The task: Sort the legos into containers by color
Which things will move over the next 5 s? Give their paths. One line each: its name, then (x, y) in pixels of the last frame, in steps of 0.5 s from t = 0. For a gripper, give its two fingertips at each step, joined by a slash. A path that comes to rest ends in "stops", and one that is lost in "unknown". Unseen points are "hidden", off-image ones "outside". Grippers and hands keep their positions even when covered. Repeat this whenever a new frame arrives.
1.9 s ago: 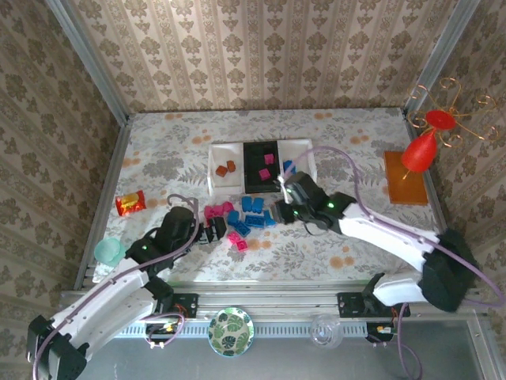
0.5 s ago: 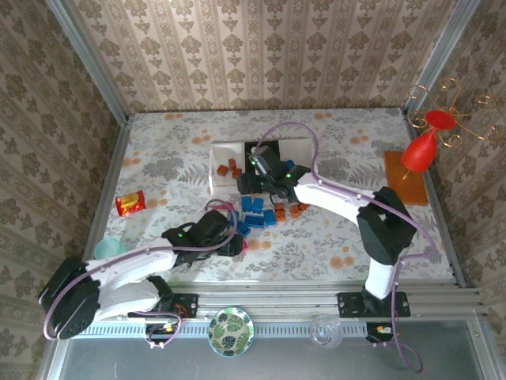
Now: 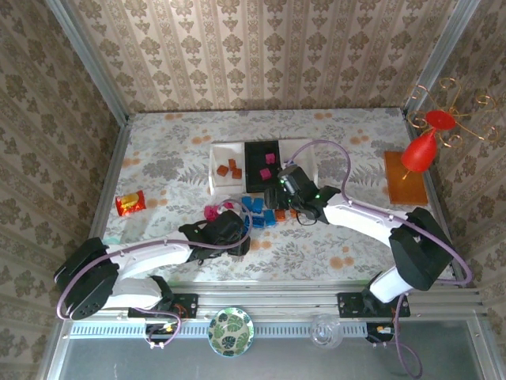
robot's left gripper: (228, 239)/(245, 242) (236, 237)/(251, 242) (248, 241)/(263, 246) (257, 241)/(274, 248) (254, 243)/(272, 251) (263, 241)/(273, 246) (261, 218)/(268, 221) (264, 163)/(272, 164) (261, 157)/(279, 159) (249, 181)/(274, 185) (233, 198)/(259, 202)
robot's right gripper: (270, 196)/(290, 194) (272, 196)/(293, 194) (282, 192)/(303, 192) (290, 191)/(311, 192) (294, 189)/(315, 190) (298, 189)/(320, 190) (300, 191)/(321, 192) (303, 195)/(325, 197) (306, 205)/(326, 207) (301, 202)/(316, 208) (303, 200)/(312, 208)

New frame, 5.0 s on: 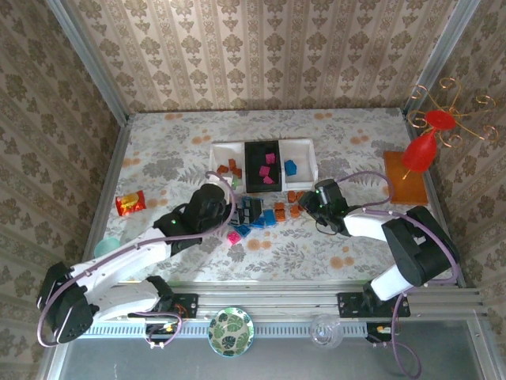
orange lego brick: (303, 207) (309, 211) hidden hidden (224, 183) (224, 183) (224, 183) (224, 183) hidden hidden hidden
pink lego brick: (233, 237) (233, 237) (233, 237) (233, 237) (233, 237) hidden hidden hidden hidden hidden (259, 167)
robot's left gripper: (233, 199)/(258, 202) (218, 208)/(244, 211) (196, 220)/(224, 219) (190, 228)/(217, 226) (205, 234)/(228, 236) (220, 236)/(240, 244) (227, 233)/(241, 240) (232, 240)/(239, 244) (247, 206)/(255, 209) (262, 162)/(274, 164) (255, 152)/(277, 155)
robot's right gripper: (303, 200)/(312, 208) (311, 206)/(315, 210) (263, 183)/(268, 184) (220, 168)/(230, 167) (235, 170)/(253, 170) (255, 181)/(272, 182) (260, 179)/(277, 181) (270, 182)/(287, 184) (285, 195)/(302, 198) (294, 211)/(312, 213) (295, 214)/(313, 216)

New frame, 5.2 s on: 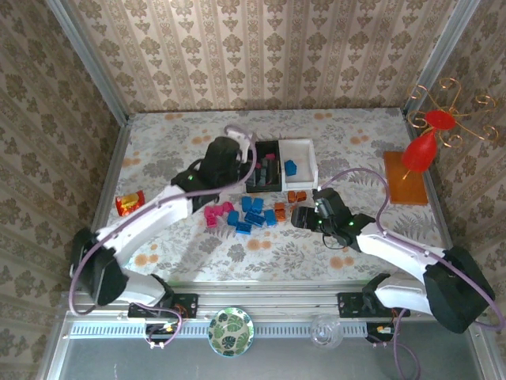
orange lego brick: (294, 211) hidden hidden hidden (227, 176) (227, 176) (227, 176) (227, 176) (227, 176) (227, 176) hidden
robot's left gripper: (248, 158)/(274, 164) (221, 208)/(247, 212) (200, 215)/(228, 216) (192, 218)/(219, 218) (187, 225)/(214, 224) (187, 227)/(214, 225) (195, 226)/(218, 224) (201, 220)/(219, 219) (206, 221)/(214, 220) (225, 189)/(234, 188) (264, 154)/(274, 154)
robot's right gripper: (295, 216)/(312, 218) (288, 210)/(303, 211) (292, 210)/(297, 210) (252, 186)/(257, 185) (221, 164)/(230, 163) (232, 174)/(250, 174) (260, 212)/(277, 210) (262, 207)/(280, 205) (268, 205)/(286, 203) (282, 213)/(301, 212) (295, 223)/(314, 224)

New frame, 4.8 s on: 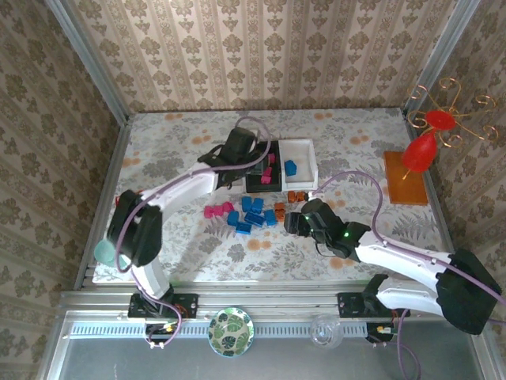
long blue lego brick: (244, 228) (244, 228) (244, 228) (244, 228) (249, 241) hidden hidden hidden (299, 177) stops
robot's left gripper: (256, 159)/(264, 160) (262, 153)/(280, 155) (240, 165)/(267, 169) (185, 201)/(214, 201) (181, 207)/(210, 206) (184, 209)/(212, 207) (187, 211)/(214, 208) (192, 214)/(218, 211) (194, 215)/(220, 212) (194, 216)/(220, 213) (188, 215)/(214, 212)
robot's right gripper: (289, 217)/(308, 217) (298, 224)/(316, 225) (275, 225)/(293, 222) (234, 224)/(245, 218) (239, 239)/(249, 233) (245, 248)/(257, 240) (255, 232)/(261, 229) (294, 163)/(300, 163) (291, 156)/(310, 155) (256, 201)/(275, 194) (225, 223)/(240, 210)

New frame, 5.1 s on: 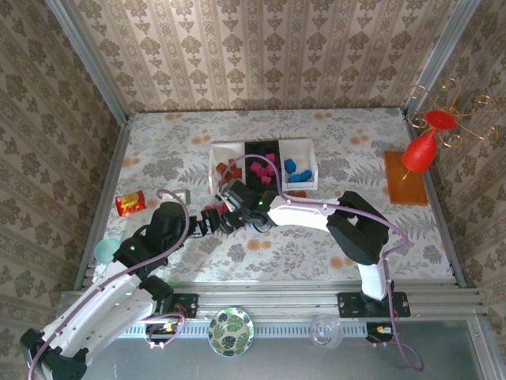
long blue lego brick: (255, 219) (256, 224) (260, 227) (266, 230) (266, 230) (266, 230) (266, 230) hidden hidden hidden hidden
robot's left gripper: (187, 216)/(214, 212) (186, 215)/(213, 211) (185, 215)/(212, 211) (186, 219)/(213, 215) (187, 220)/(213, 216) (190, 221)/(216, 217) (223, 224)/(249, 229) (254, 220)/(276, 231) (259, 222)/(276, 230) (251, 223)/(271, 234) (253, 232)/(268, 241)
robot's right gripper: (223, 222)/(239, 209) (223, 223)/(238, 210) (227, 225)/(236, 217) (249, 221)/(259, 214) (287, 162)/(298, 163) (288, 151)/(307, 153) (291, 180)/(311, 181) (306, 192)/(326, 195) (311, 190)/(332, 194) stops

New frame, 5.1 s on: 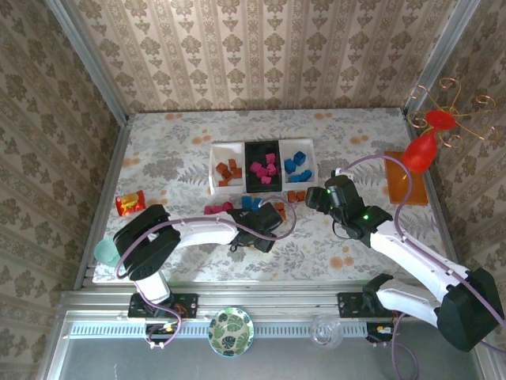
long blue lego brick: hidden hidden hidden hidden hidden hidden (295, 159) (298, 167) stops
robot's left gripper: (253, 232)/(268, 241) (252, 232)/(267, 241) (255, 229)/(271, 238) (256, 229)/(268, 236) (253, 231)/(260, 235) (274, 175)/(282, 178) (293, 152)/(303, 154) (281, 150)/(302, 153) (240, 185)/(265, 189) (217, 204)/(242, 207) (214, 207)/(240, 209)
robot's right gripper: (312, 192)/(334, 197) (312, 192)/(334, 197) (312, 192)/(334, 197) (312, 192)/(334, 197) (313, 192)/(334, 197) (315, 199)/(336, 204) (318, 202)/(339, 207) (308, 207)/(329, 210) (278, 220)/(298, 218) (282, 213)/(294, 213) (294, 217)/(303, 217)

